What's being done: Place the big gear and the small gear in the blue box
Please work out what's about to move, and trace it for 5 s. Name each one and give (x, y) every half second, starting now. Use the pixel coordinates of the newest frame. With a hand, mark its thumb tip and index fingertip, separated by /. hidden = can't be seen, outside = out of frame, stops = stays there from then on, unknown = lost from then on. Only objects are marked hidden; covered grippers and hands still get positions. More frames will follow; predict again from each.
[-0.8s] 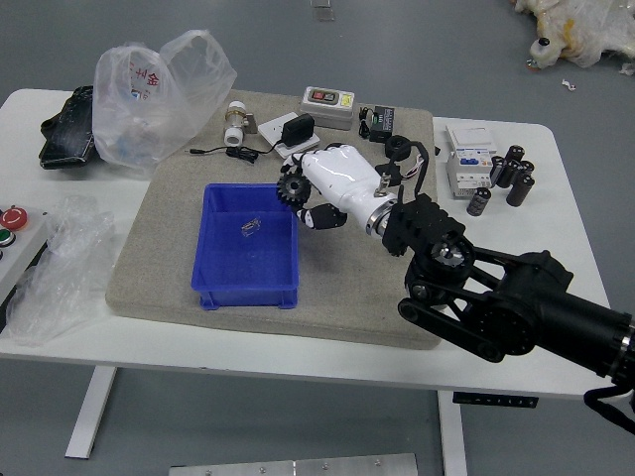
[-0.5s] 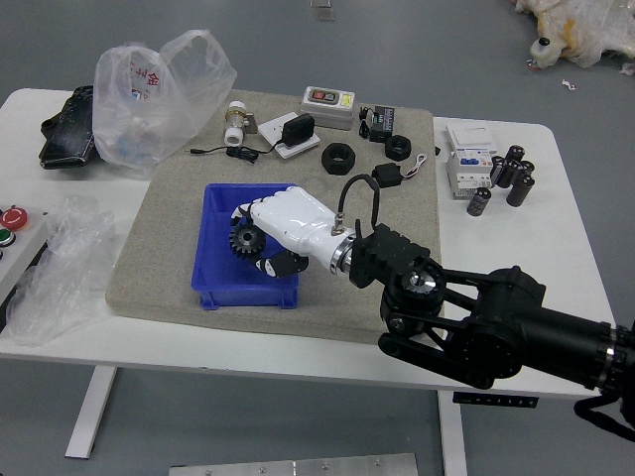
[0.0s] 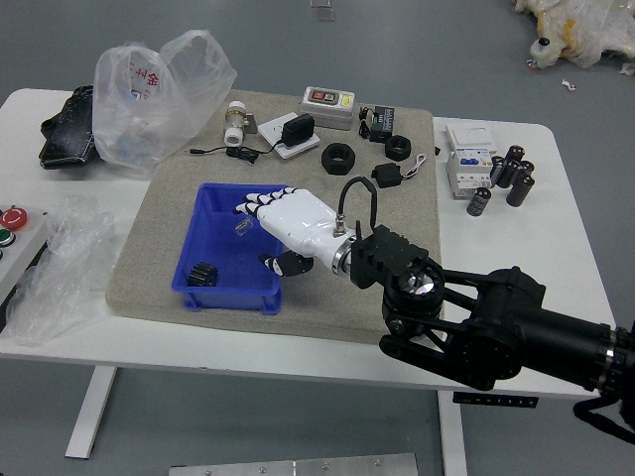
small black gear: hidden (398, 245) (398, 245) (403, 245) (344, 216) (270, 251) (220, 286) (213, 291) stops
white and black robot hand: (261, 257)/(234, 211) (345, 201)/(351, 141) (375, 250)/(384, 196) (390, 255)/(398, 229) (333, 227)/(337, 206) (262, 264)/(259, 240) (220, 289)/(207, 264) (249, 242)/(232, 215) (344, 169)/(344, 136) (476, 138)/(483, 94) (587, 141)/(576, 86)

